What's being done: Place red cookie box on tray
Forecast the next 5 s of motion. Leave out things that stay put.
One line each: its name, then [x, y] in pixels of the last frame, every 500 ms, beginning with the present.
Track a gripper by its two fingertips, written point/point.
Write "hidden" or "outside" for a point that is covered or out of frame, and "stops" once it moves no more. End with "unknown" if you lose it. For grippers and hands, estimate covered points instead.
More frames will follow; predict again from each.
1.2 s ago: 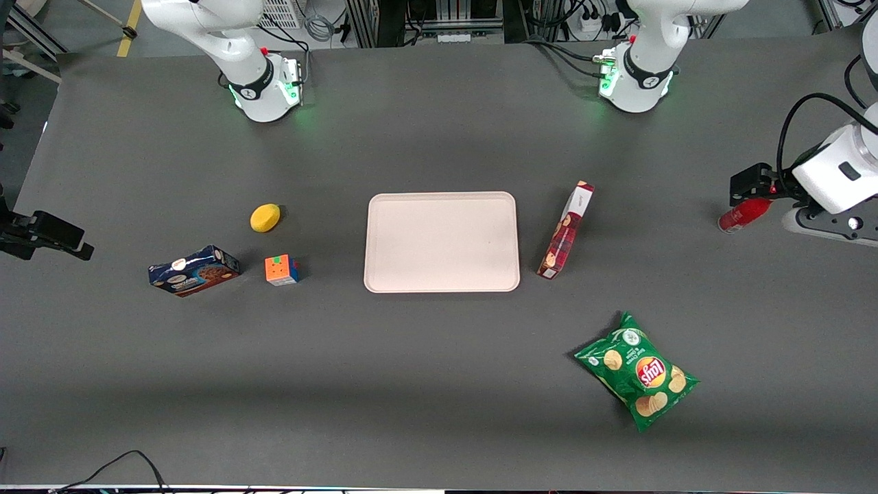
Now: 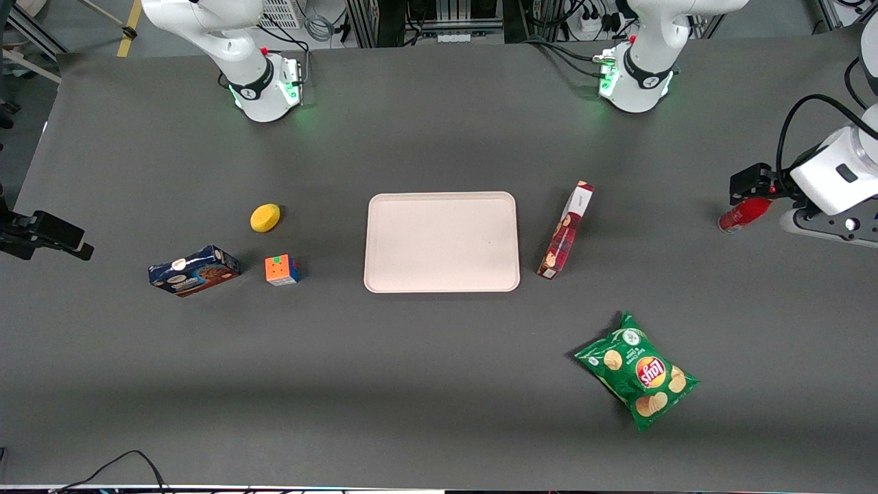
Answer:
red cookie box: [565, 231] [565, 231] [565, 231] [565, 231] [565, 231] [565, 231] [567, 230] [577, 229] [587, 228] [569, 216] [519, 198]
gripper: [734, 200]/[791, 210] [691, 186]/[743, 200] [632, 205]/[676, 220] [577, 201]/[616, 216] [560, 209]/[596, 224] [553, 216]/[588, 229] [548, 223]/[573, 233] [556, 234]/[566, 237] [586, 235]/[597, 238] [569, 196]/[581, 197] [500, 181]/[511, 181]

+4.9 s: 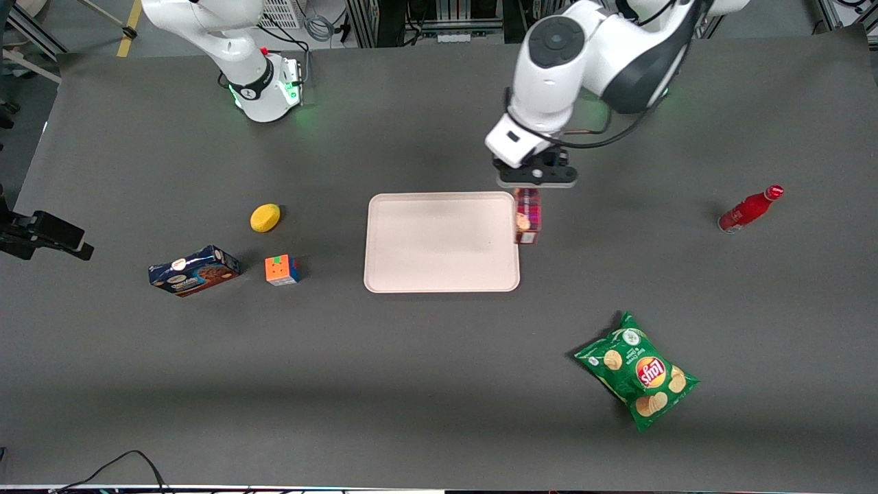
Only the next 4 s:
red cookie box: [528, 196] [487, 206] [486, 218] [486, 229] stops
gripper: [516, 182]/[528, 182] [480, 199]/[490, 199] [475, 217]/[484, 217] [480, 229]/[490, 228] [479, 233]/[493, 232] [470, 236]/[505, 232] [467, 246]/[504, 242] [489, 217]/[533, 221] [618, 172]/[675, 186]

